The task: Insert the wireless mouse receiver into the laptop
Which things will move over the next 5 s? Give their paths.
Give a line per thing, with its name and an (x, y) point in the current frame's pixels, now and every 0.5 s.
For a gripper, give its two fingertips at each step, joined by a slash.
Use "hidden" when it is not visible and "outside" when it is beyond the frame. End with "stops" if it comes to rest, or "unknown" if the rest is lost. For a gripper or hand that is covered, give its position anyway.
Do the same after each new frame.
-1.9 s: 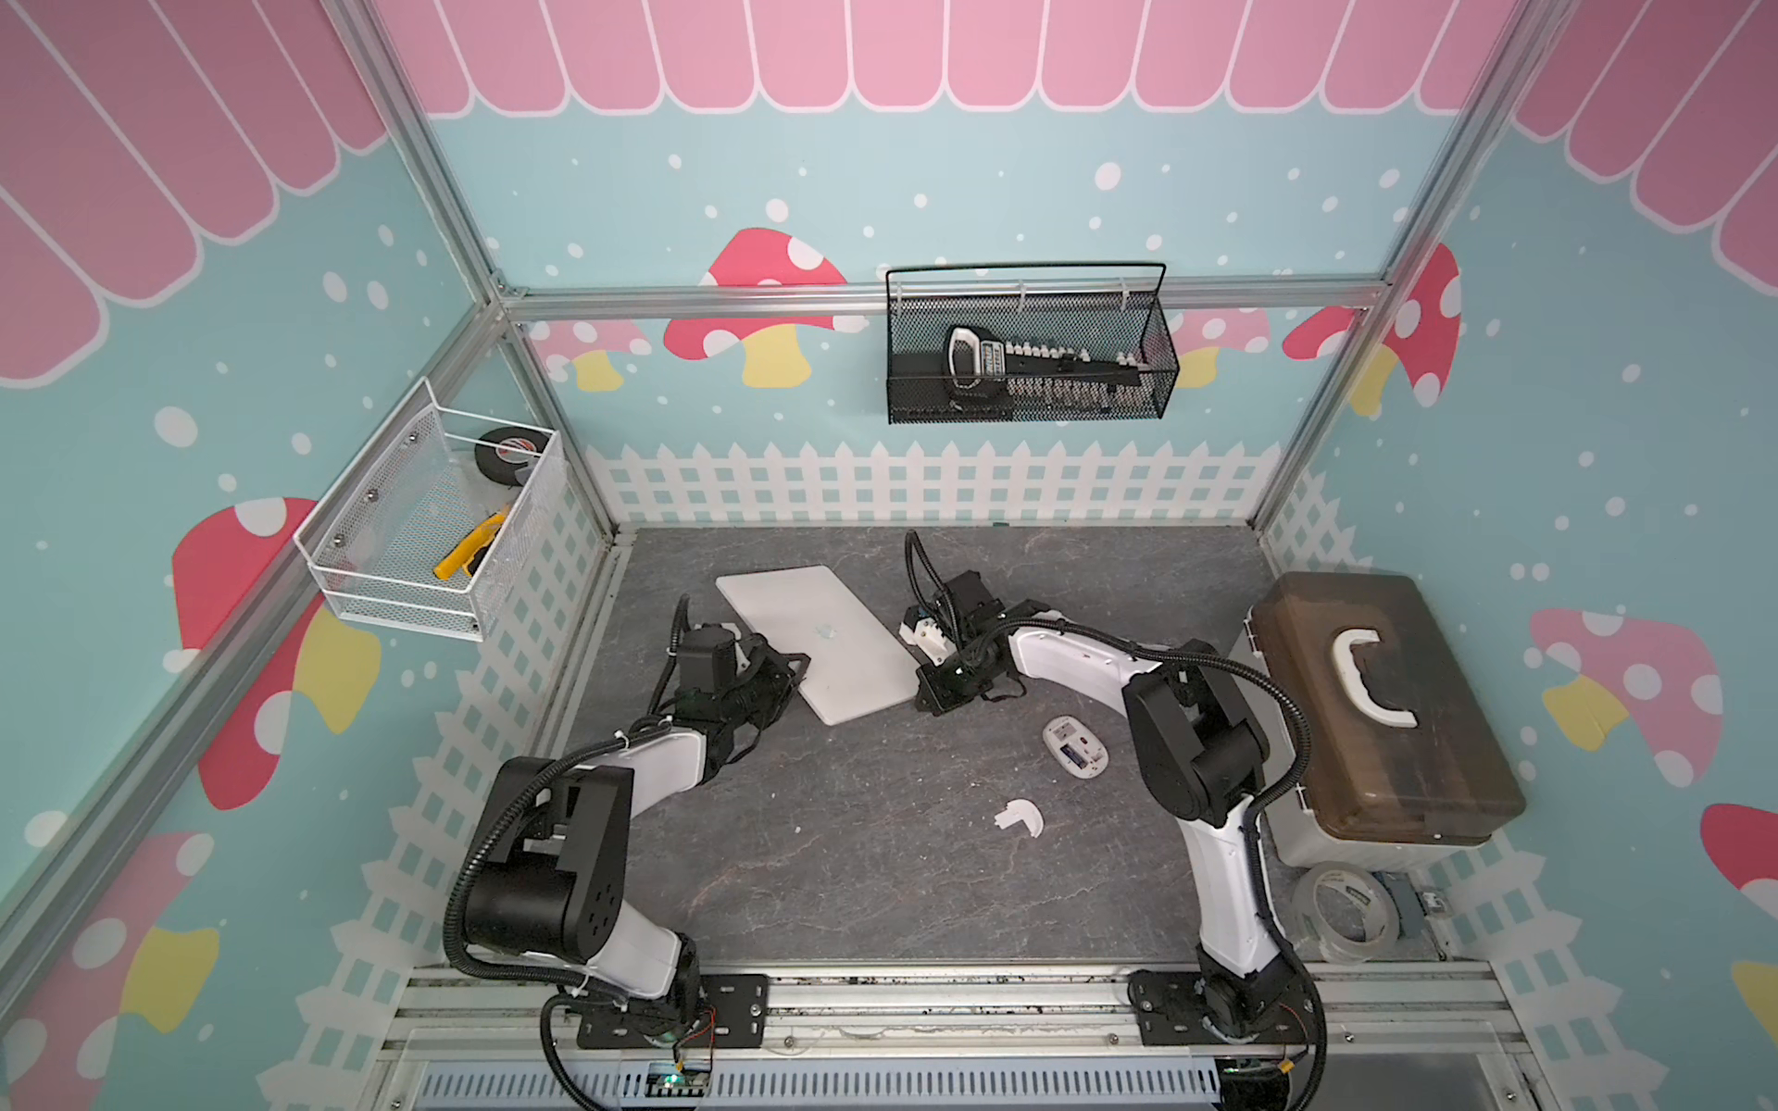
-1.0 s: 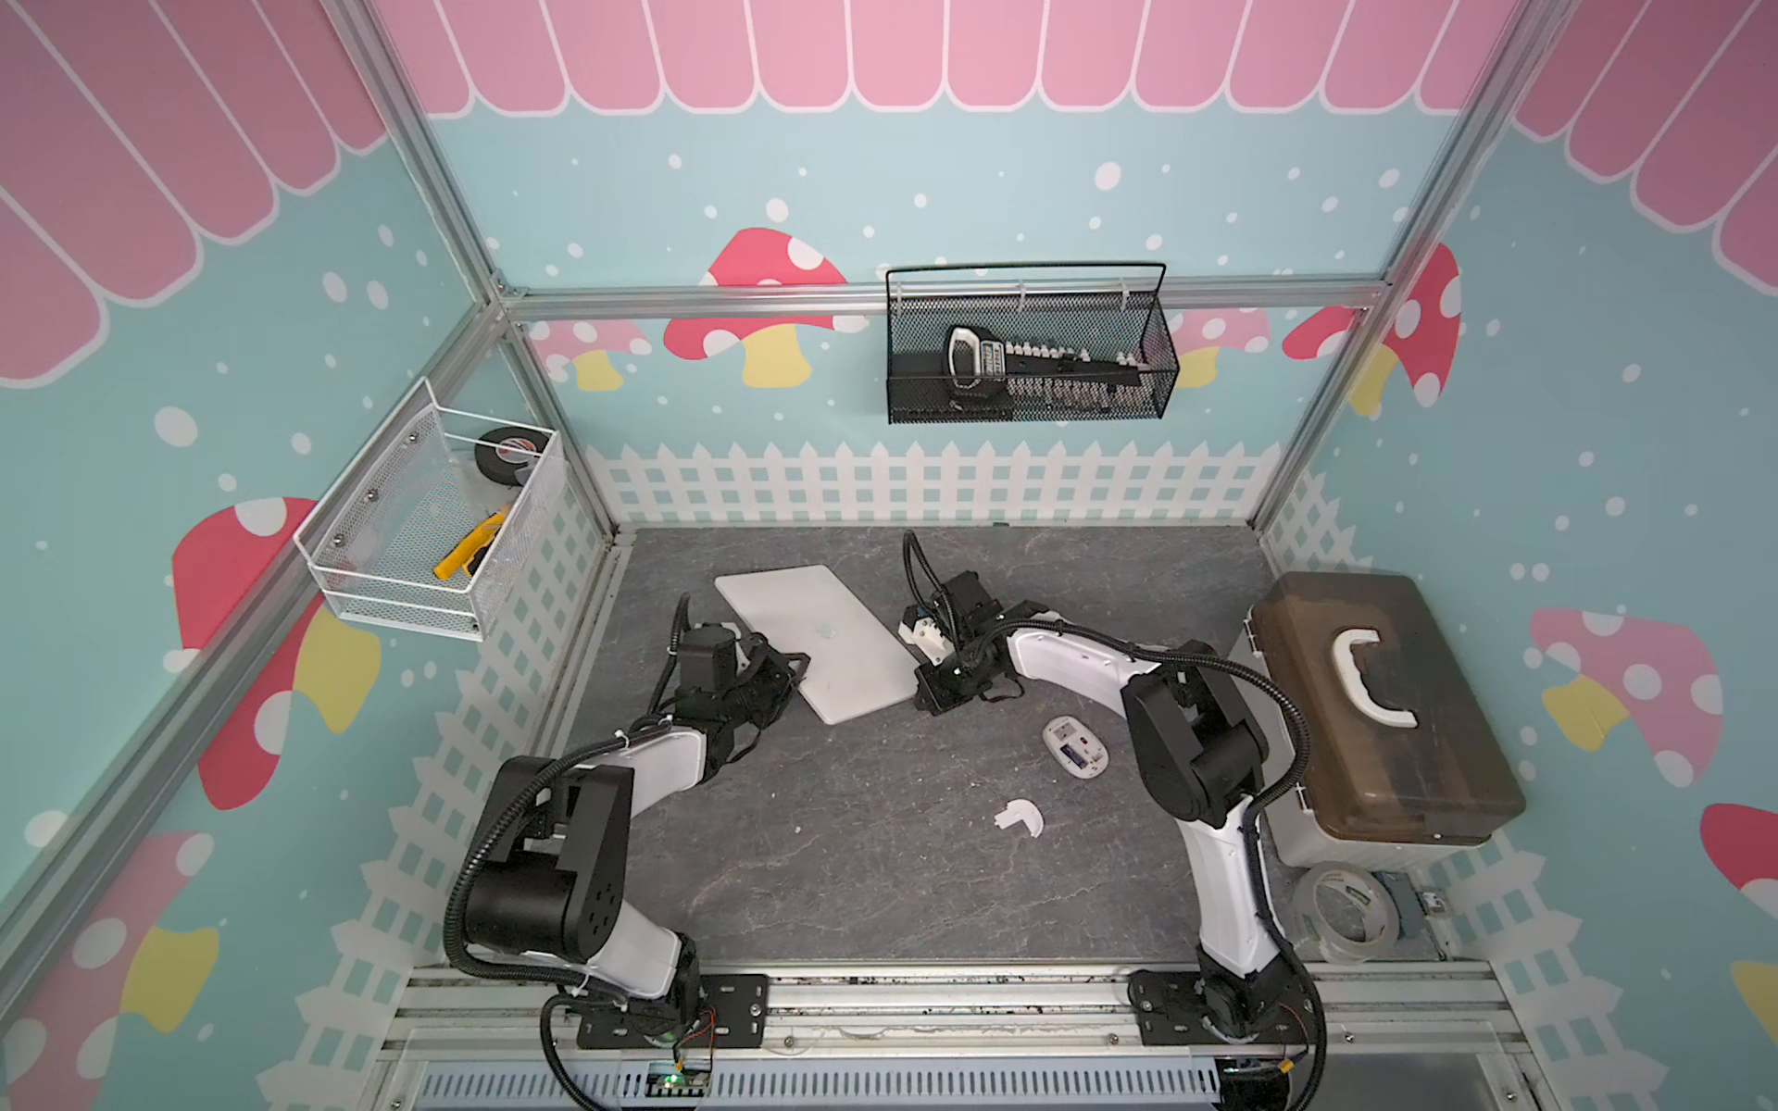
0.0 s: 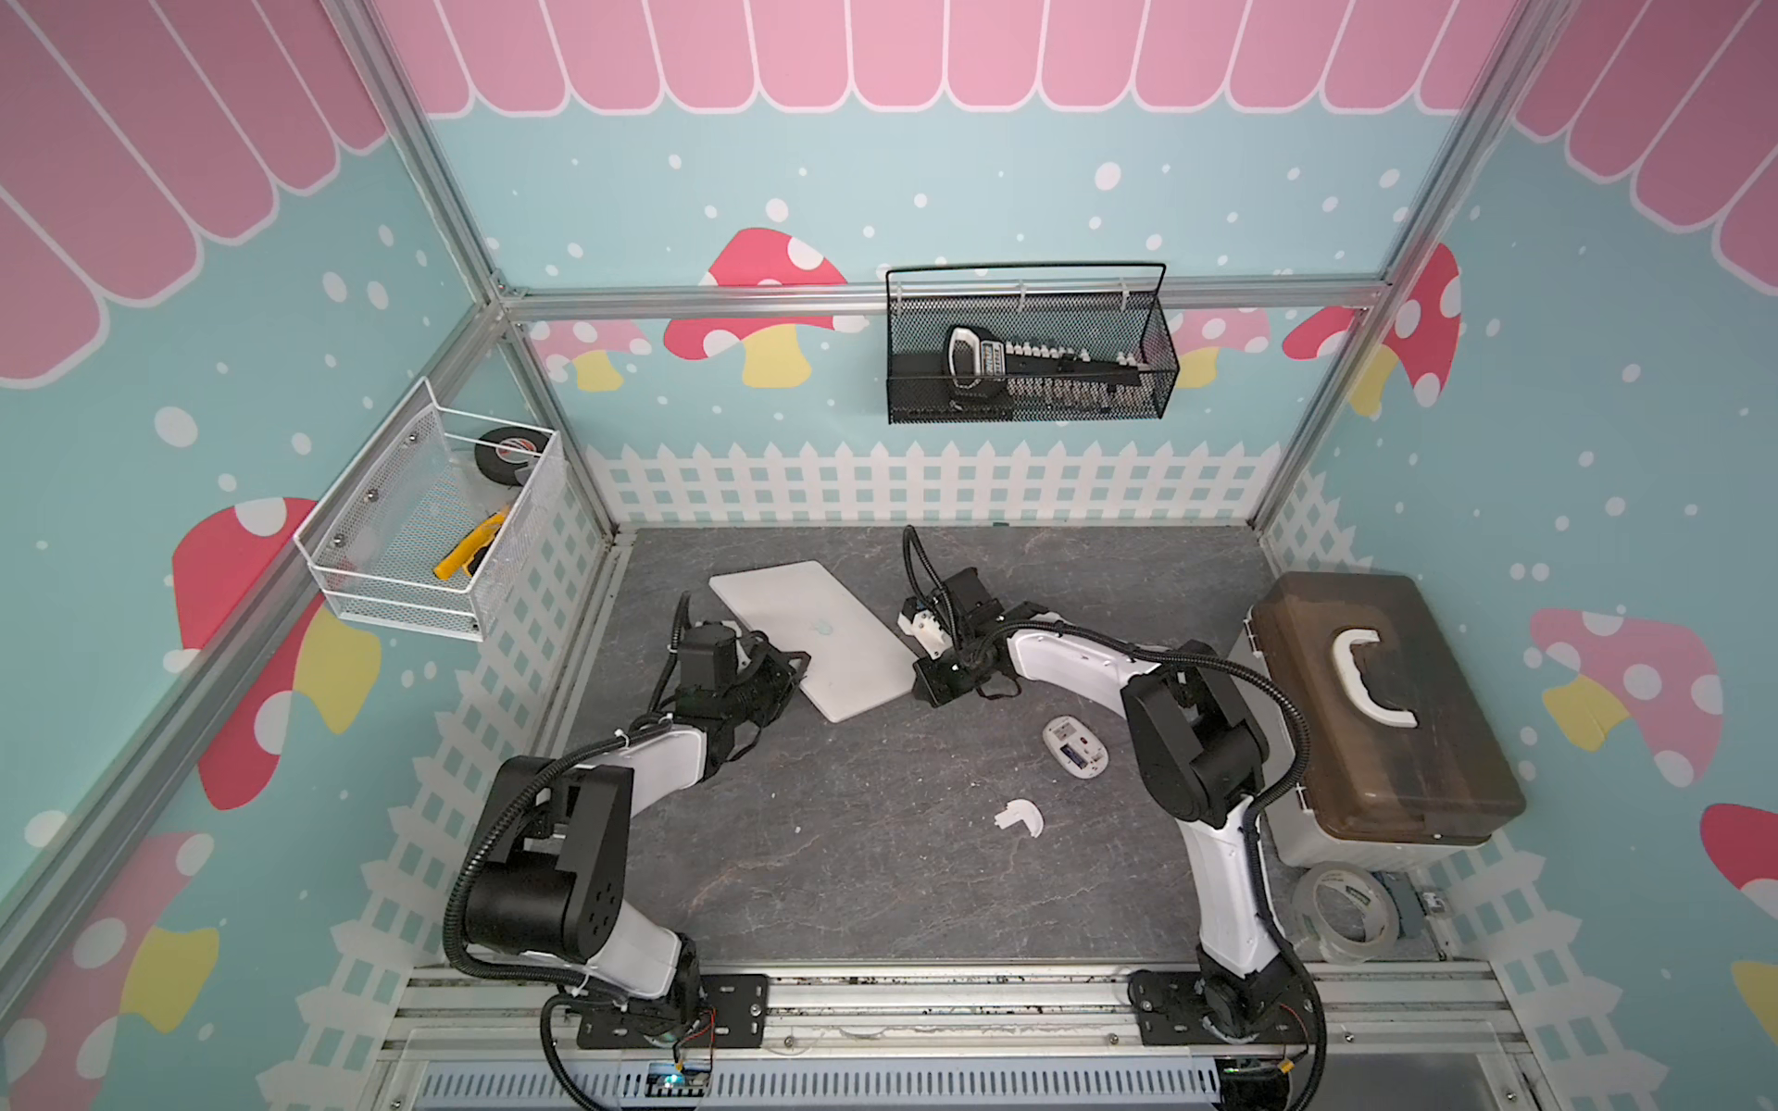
silver laptop: (819, 639) (832, 644) (834, 644) (834, 642) (842, 643) (861, 651) (870, 662) stops
white wireless mouse: (1075, 747) (1075, 747) (1075, 747) (1075, 747) (1075, 747) (1075, 747) (1075, 747) (1075, 748) (1073, 750) (1034, 714) (972, 737)
tiny USB receiver: (914, 694) (921, 704) (922, 705) (922, 705) (930, 708) (948, 710) (959, 708) (959, 708) (959, 708) (959, 708) hidden
robot's left gripper: (805, 664)/(808, 660) (810, 669)/(813, 664) (810, 669)/(813, 664) (813, 667)/(815, 663) (820, 667)/(823, 663) (831, 693)/(843, 681) (828, 709)/(872, 674) (846, 663)/(902, 649) (861, 670)/(914, 668) (878, 677)/(923, 678) (891, 724)/(922, 774)
robot's right gripper: (916, 691)/(923, 688) (916, 671)/(933, 663) (924, 737)/(925, 736) (922, 721)/(923, 721) (927, 721)/(942, 714) (967, 712)/(992, 704) (1005, 696)/(1051, 687) (1051, 746)/(1117, 730) (1049, 770)/(1092, 753) (1034, 747)/(1065, 732) (968, 758)/(990, 734)

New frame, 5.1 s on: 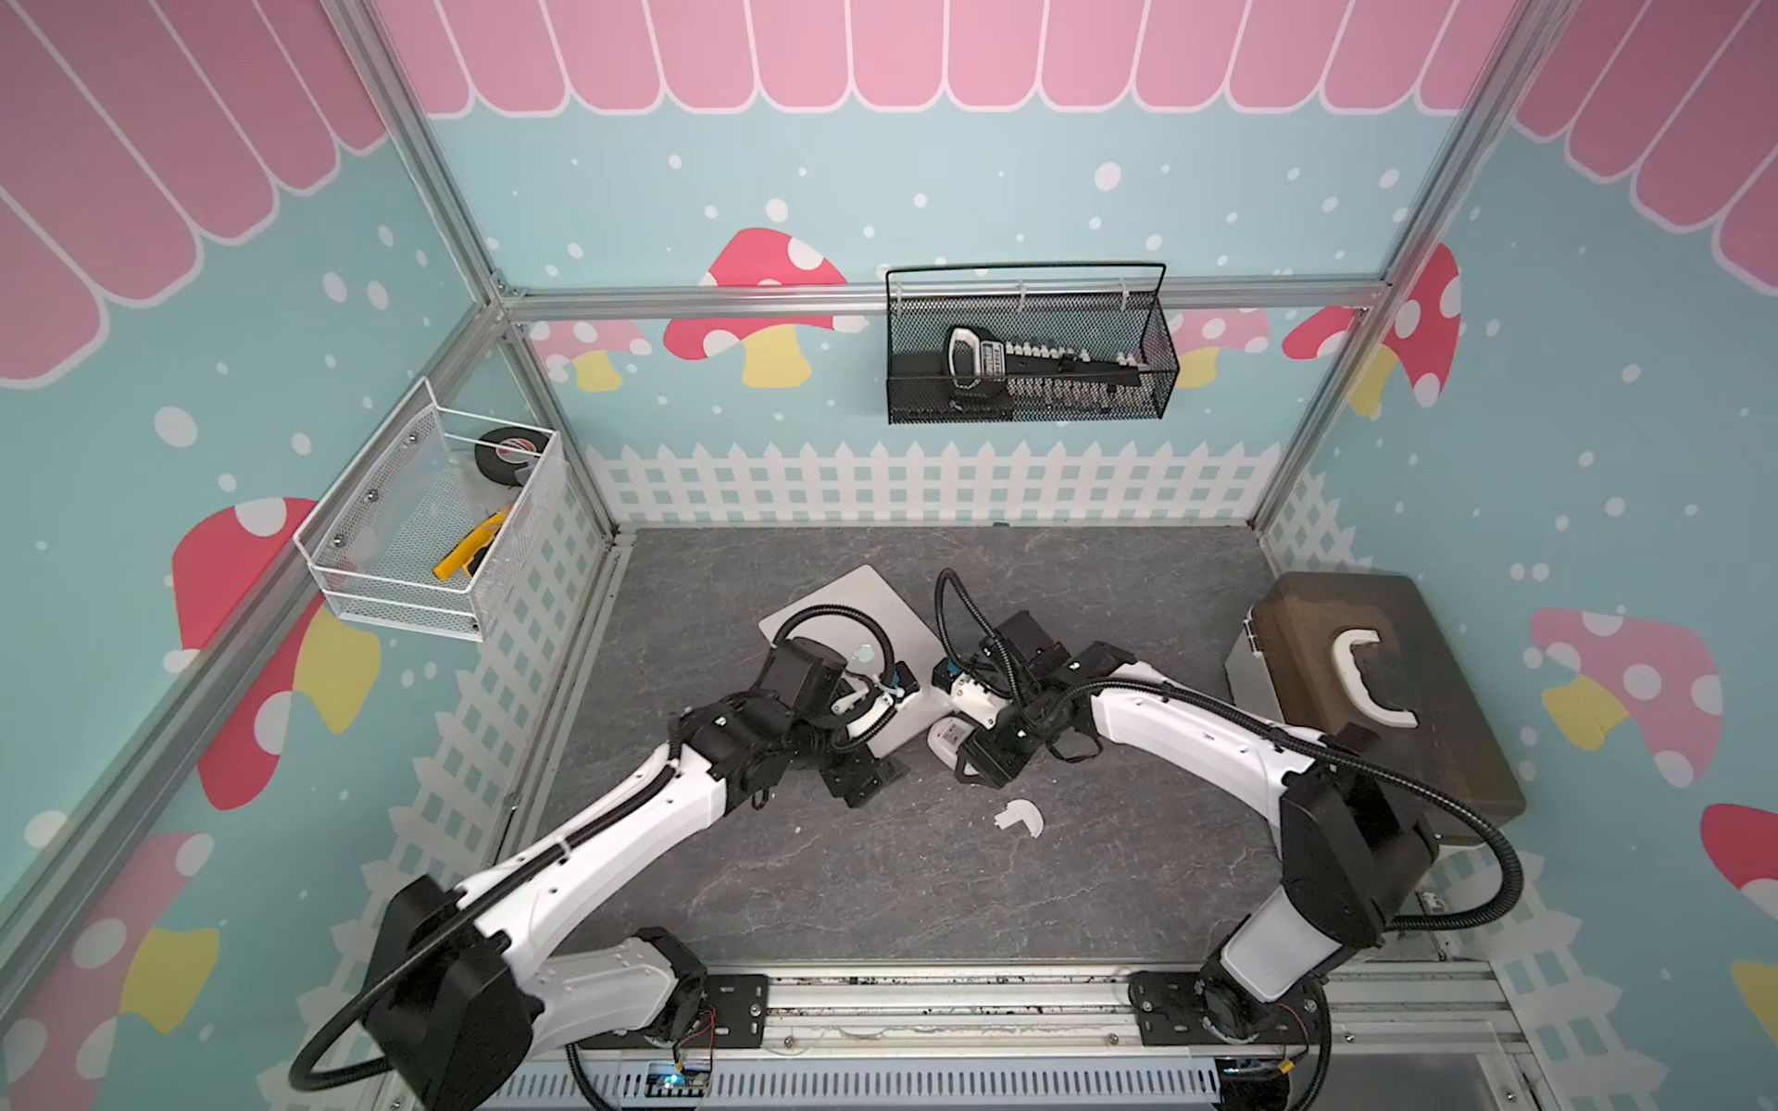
white wireless mouse: (959, 744) (943, 774) (935, 792) (937, 792) (939, 792) (940, 792) (942, 792) (944, 784) (944, 788) (947, 772) (936, 751)
robot's left gripper: (870, 714)/(904, 770) (794, 685)/(852, 741) (847, 719)/(877, 789) (881, 691)/(895, 765) (914, 766)/(913, 834) (935, 750)/(927, 815) (939, 757)/(929, 816) (938, 763)/(933, 804) (931, 777)/(933, 816) (931, 764)/(947, 802) (922, 749)/(947, 782)
robot's right gripper: (961, 775)/(982, 749) (943, 811)/(957, 778) (946, 813)/(963, 763) (1005, 690)/(1038, 679) (1018, 750)/(1052, 754) (1025, 757)/(1062, 762) (1022, 764)/(1060, 768) (1024, 764)/(1062, 769) (1037, 753)/(1076, 756) (1088, 729)/(1126, 729) (1076, 738)/(1099, 710)

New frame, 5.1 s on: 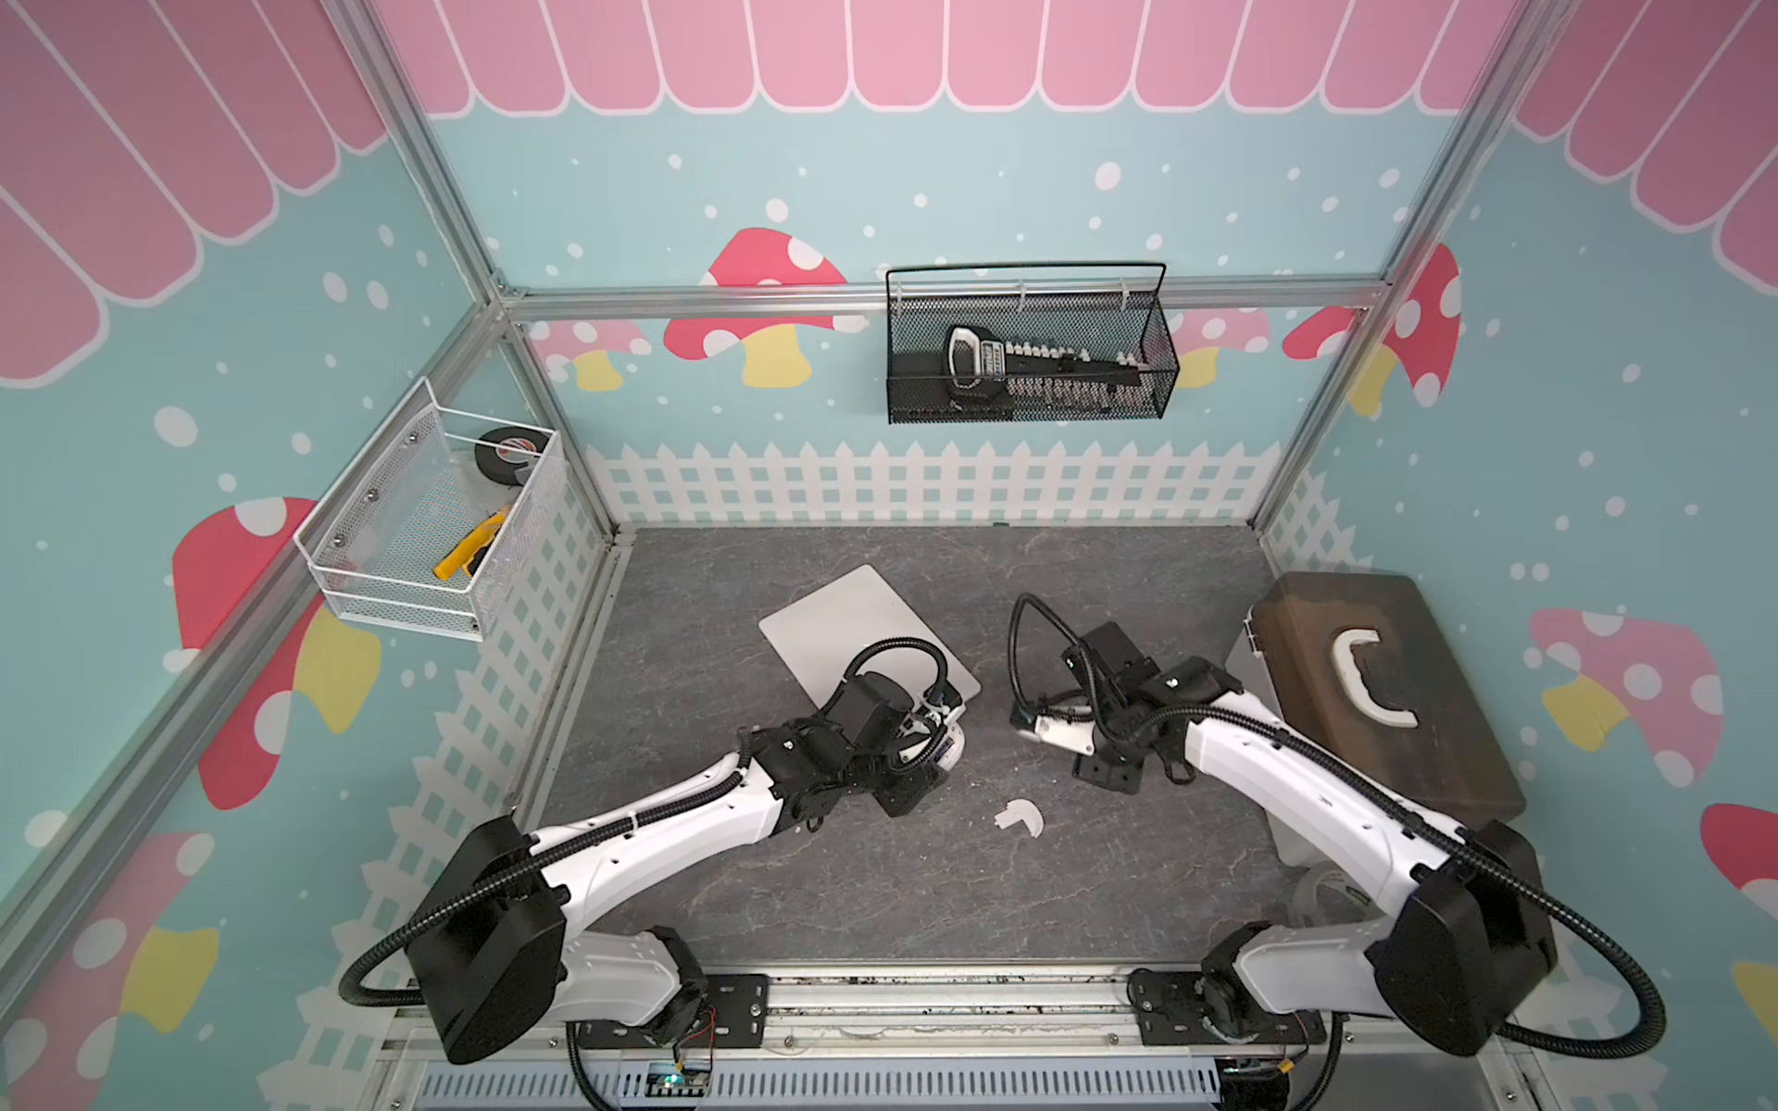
white wireless mouse: (933, 747) (908, 745) (887, 746) (880, 743) (880, 743) (882, 745) (883, 747) (881, 747) (879, 752) (883, 772) (887, 788)
robot's left gripper: (916, 743)/(942, 776) (881, 740)/(911, 772) (867, 744)/(897, 774) (860, 742)/(892, 771) (860, 741)/(892, 771) (861, 743)/(893, 773) (863, 745)/(894, 775) (862, 745)/(893, 775) (859, 746)/(889, 777) (863, 767)/(891, 800) (865, 790)/(891, 824)
robot's right gripper: (1090, 774)/(1097, 737) (1073, 768)/(1053, 740) (1015, 649)/(1031, 636) (1035, 745)/(1053, 771) (1017, 744)/(1040, 788) (993, 792)/(1023, 842) (997, 786)/(1025, 836) (1018, 761)/(1043, 809) (995, 754)/(1032, 781) (1003, 767)/(1035, 765) (991, 789)/(1011, 786)

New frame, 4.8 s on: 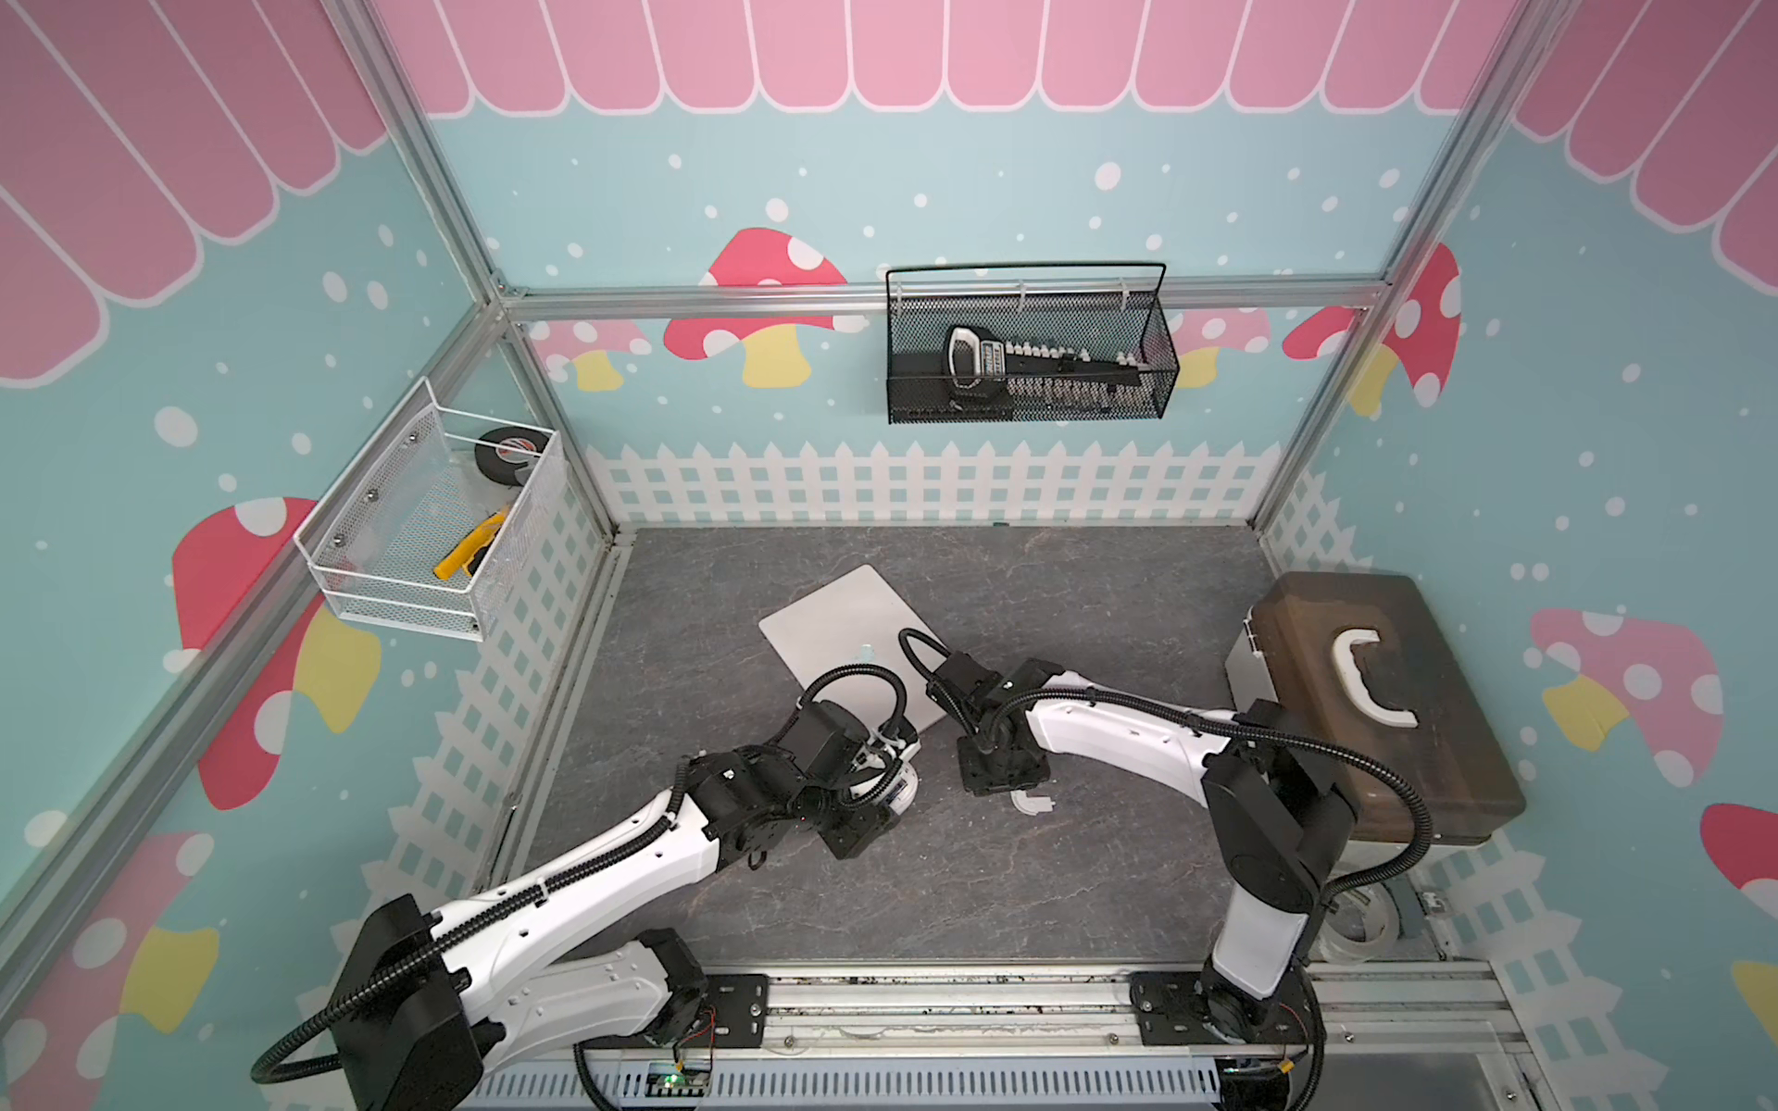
white wireless mouse: (886, 786) (889, 792) (892, 797) (895, 794) (914, 780) (939, 772) (947, 762) (955, 751) stops
white battery cover: (1031, 800) (1031, 800) (1031, 800) (1031, 797) (1031, 694) (995, 719) (990, 727) (985, 736) stops
robot's left gripper: (866, 786)/(892, 820) (869, 793)/(894, 828) (873, 798)/(896, 834) (877, 792)/(900, 830) (900, 774)/(919, 814) (929, 761)/(943, 803) (948, 737)/(960, 779) stops
robot's right gripper: (985, 783)/(1008, 779) (997, 792)/(1016, 789) (1005, 794)/(1016, 793) (1008, 787)/(1011, 787) (1026, 680)/(1027, 681) (998, 705)/(999, 707) (992, 707)/(992, 709) (987, 714)/(988, 715) (990, 716)/(991, 717) stops

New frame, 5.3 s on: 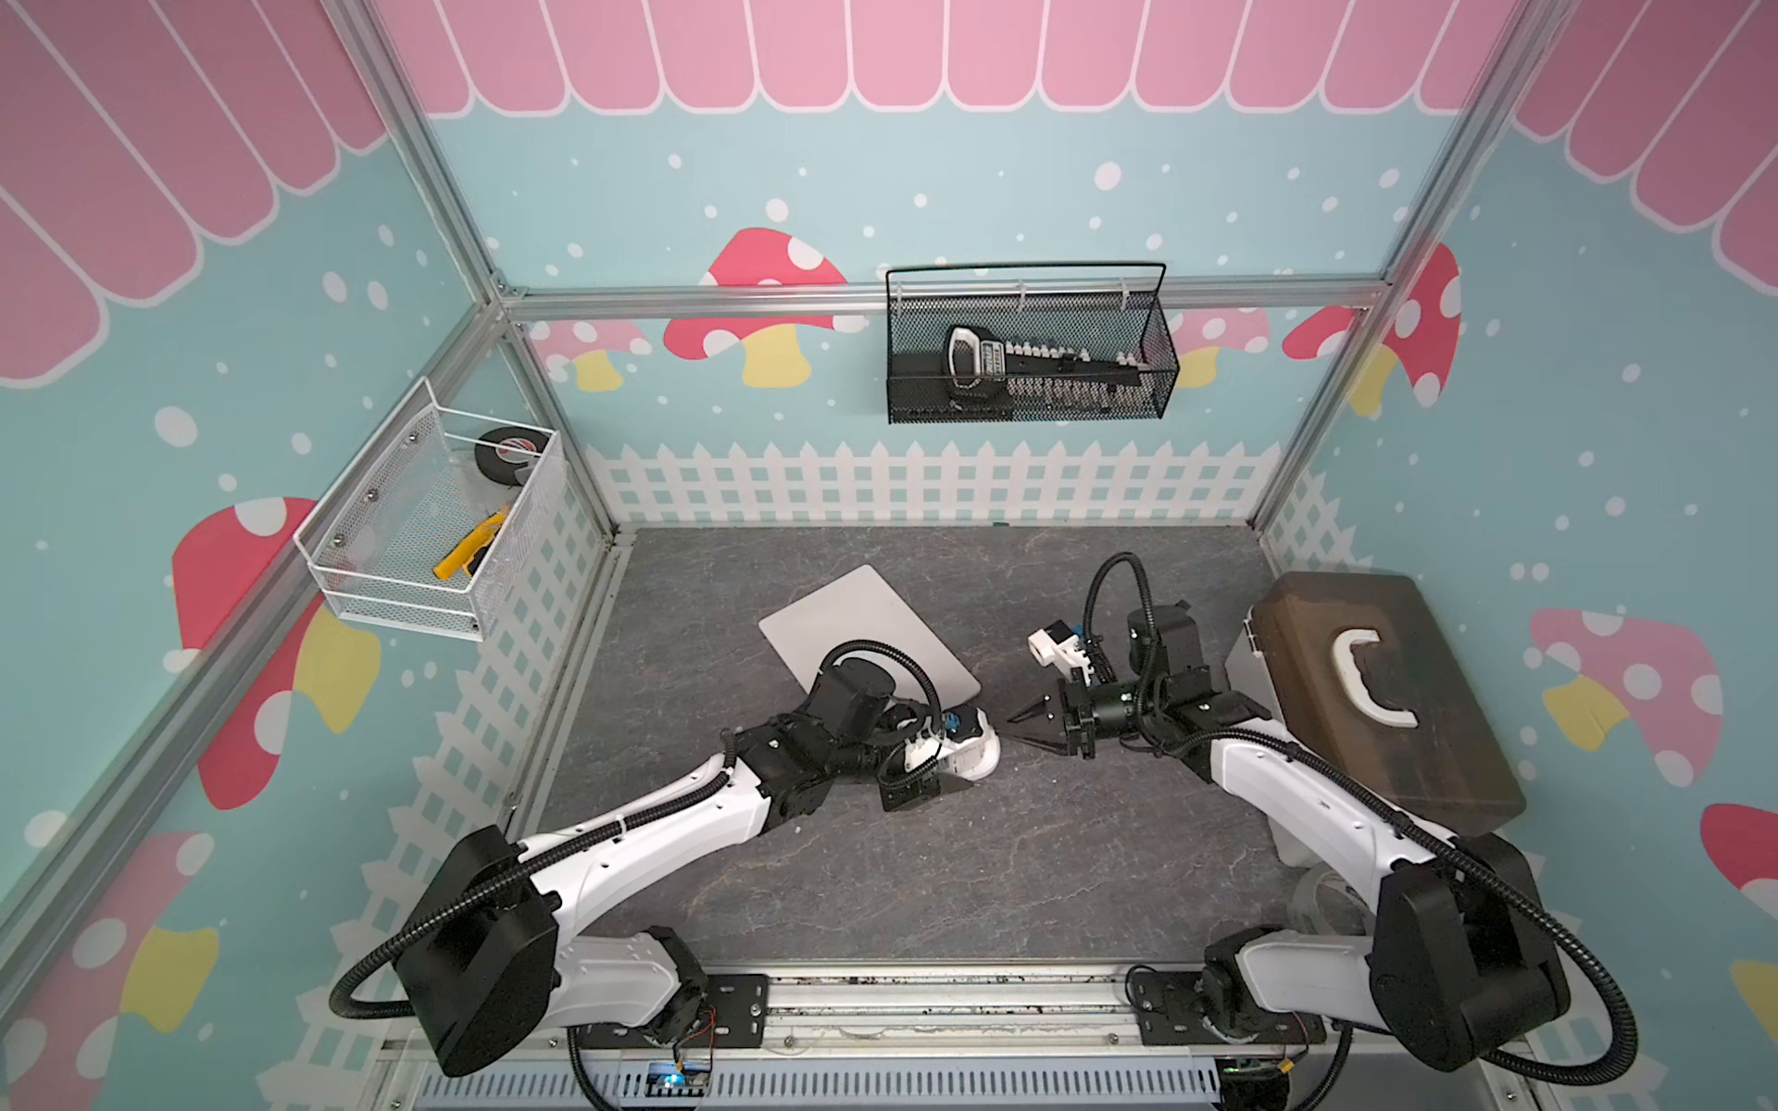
white wireless mouse: (959, 750) (961, 747) (963, 744) (964, 742) (966, 742) (970, 742) (989, 731) (1000, 725) hidden hidden hidden
white battery cover: (981, 747) (986, 744) (986, 743) (986, 742) (988, 742) (989, 742) (1006, 729) (1017, 722) hidden hidden hidden
robot's left gripper: (958, 738)/(968, 782) (960, 735)/(970, 780) (963, 729)/(973, 773) (962, 730)/(972, 774) (964, 727)/(975, 771) (969, 723)/(980, 767) (970, 718)/(984, 767) (927, 684)/(966, 753) (829, 640)/(893, 681) stops
robot's right gripper: (994, 723)/(996, 729) (1016, 692)/(1023, 702) (1004, 733)/(1022, 743) (996, 737)/(1011, 744) (985, 737)/(998, 743) (980, 735)/(994, 741) (985, 733)/(995, 737) (1050, 711)/(1067, 710) (1084, 747)/(1100, 735) (1068, 763)/(1081, 749) (1057, 789)/(1075, 770)

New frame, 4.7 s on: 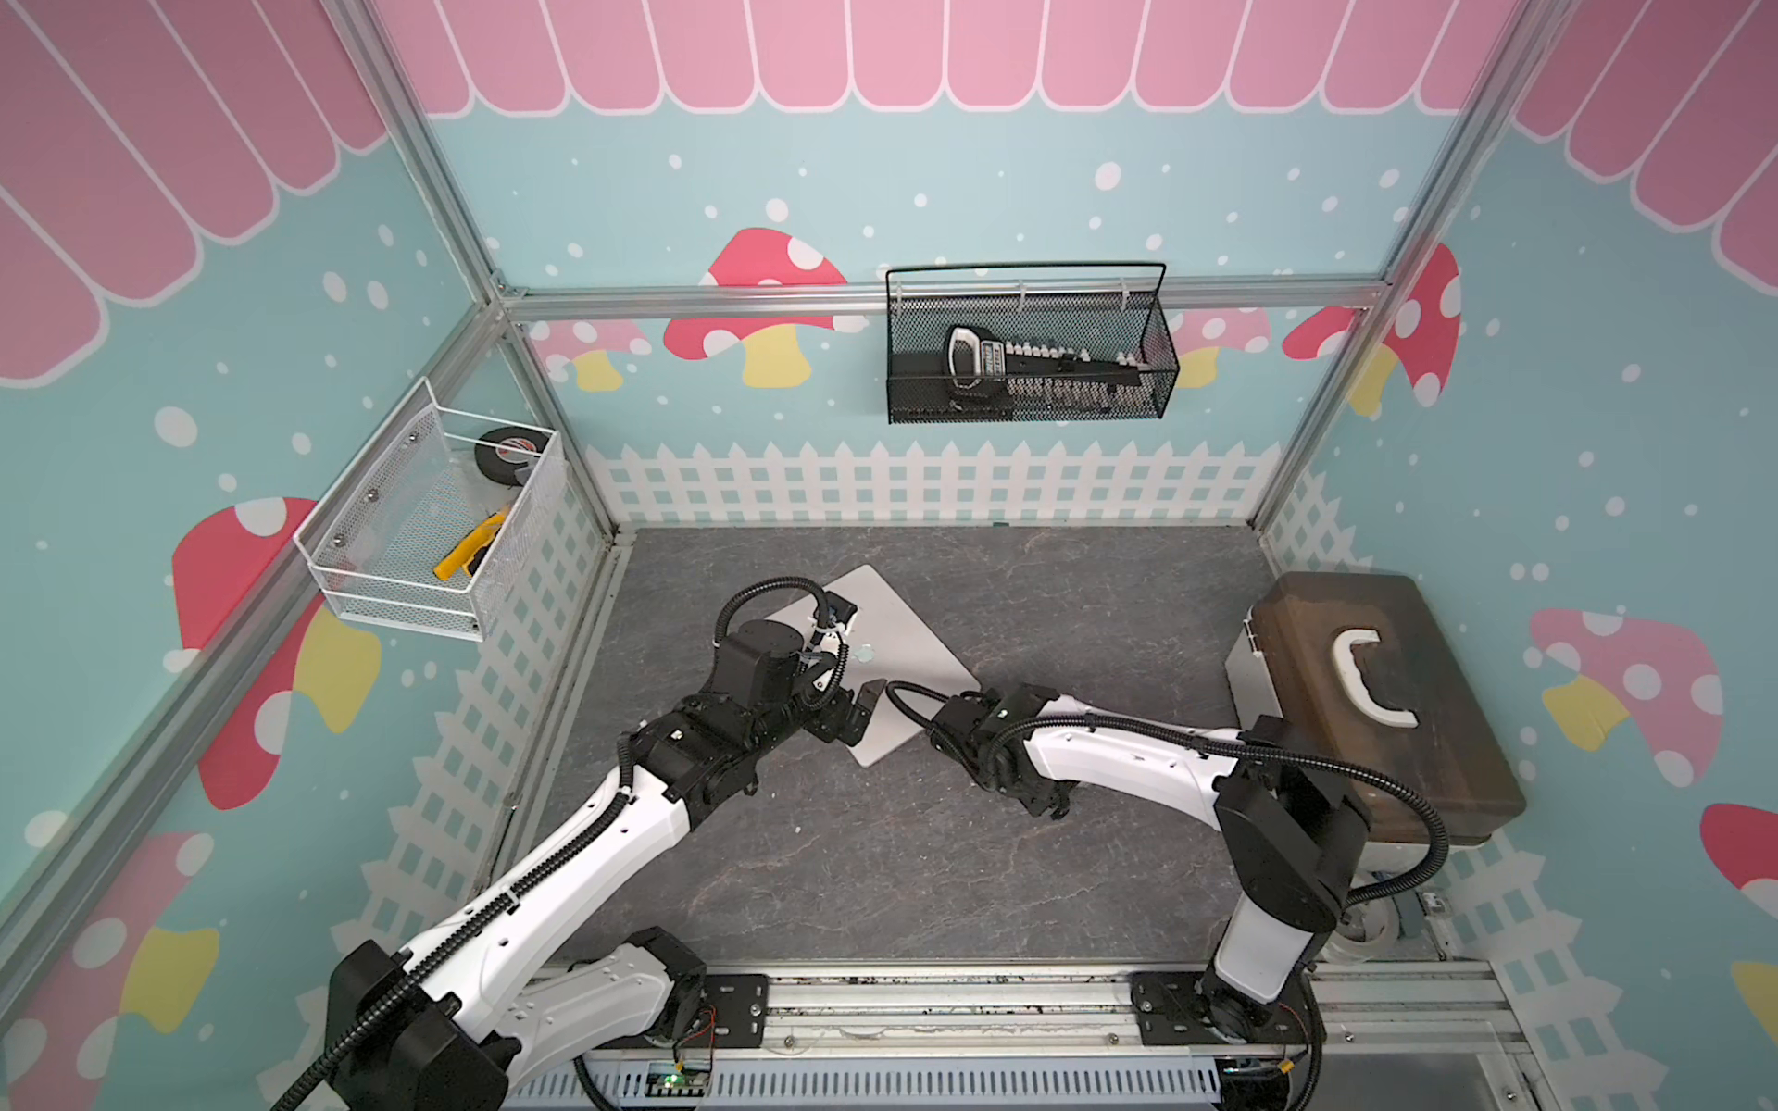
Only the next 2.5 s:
robot's left gripper: (816, 644)/(881, 684) (816, 645)/(881, 685) (801, 637)/(869, 663) (654, 672)/(727, 654) (669, 679)/(736, 666) (680, 666)/(747, 657)
robot's right gripper: (1064, 773)/(1080, 757) (1053, 796)/(1075, 771) (1048, 718)/(1088, 705) (1140, 696)/(1200, 688) (1156, 704)/(1214, 698) (1138, 683)/(1197, 677)

